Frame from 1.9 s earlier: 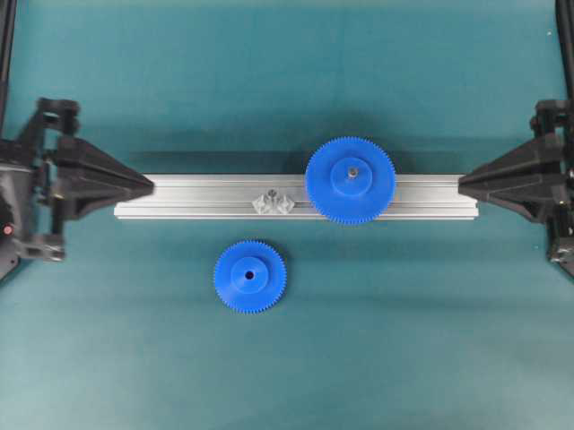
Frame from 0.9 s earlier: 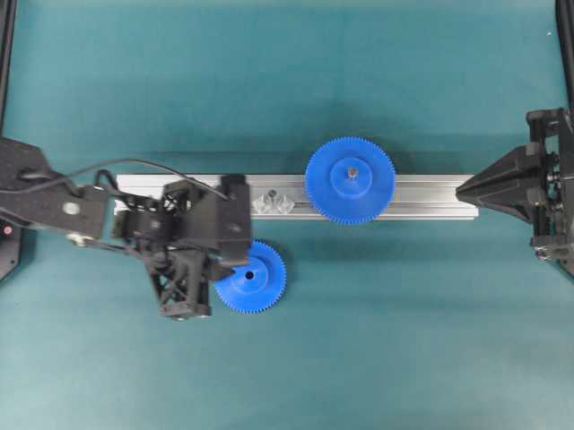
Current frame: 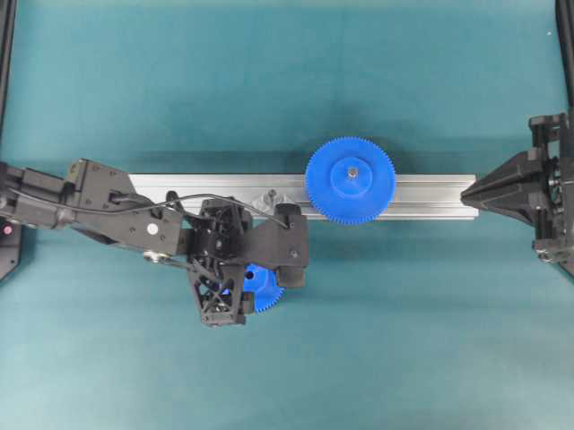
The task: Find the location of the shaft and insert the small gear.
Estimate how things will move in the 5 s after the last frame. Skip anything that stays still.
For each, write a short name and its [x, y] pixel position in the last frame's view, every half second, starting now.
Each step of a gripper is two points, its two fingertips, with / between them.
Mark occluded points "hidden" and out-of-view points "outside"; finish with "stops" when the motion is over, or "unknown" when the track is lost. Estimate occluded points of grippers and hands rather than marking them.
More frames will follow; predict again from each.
small blue gear: [249, 276] [249, 276] [249, 276] [248, 276] [245, 276] [252, 232] [263, 202] [269, 197] [272, 195] stops
robot's left gripper: [269, 250]/[268, 306] [271, 252]/[270, 307] [272, 253]/[271, 308] [271, 261]/[271, 302] [267, 259]/[266, 300] [277, 227]/[272, 271] [287, 172]/[282, 217] [294, 172]/[290, 215] [297, 166]/[294, 208] [293, 161]/[291, 204] [294, 157]/[291, 209]
robot's right gripper: [467, 197]/[467, 187] [472, 197]/[472, 187] [473, 197]/[473, 187] [473, 197]/[473, 188] [474, 197]/[475, 187] [478, 197]/[478, 187] [484, 198]/[484, 189] [485, 192]/[485, 183] stops

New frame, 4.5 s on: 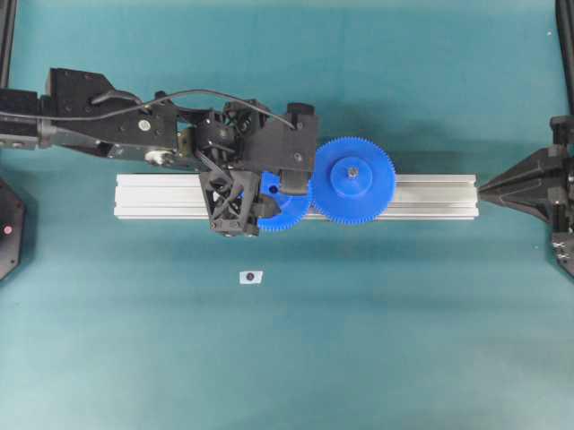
robot's left gripper: [293, 161]/[291, 204] [293, 159]/[291, 206] [300, 151]/[300, 209] [292, 151]/[293, 193] [285, 187]/[285, 191] [292, 203]/[292, 207] [310, 196]/[309, 200] [297, 205]/[297, 209] [290, 190]/[290, 194] [284, 200]/[283, 205] [248, 199]/[248, 204]

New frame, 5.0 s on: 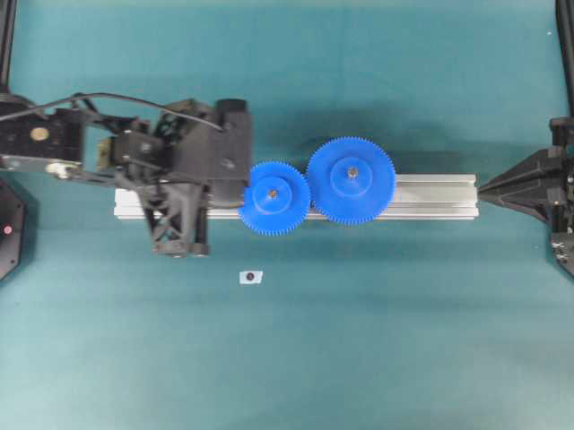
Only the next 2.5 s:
robot's left gripper: [249, 199]/[249, 204] [229, 198]/[229, 202] [221, 198]/[220, 203] stops
robot's right gripper: [484, 193]/[485, 184] [493, 186]/[493, 177] [492, 185]/[493, 175] [493, 183]/[493, 173] [497, 182]/[498, 172] [501, 187]/[501, 177]

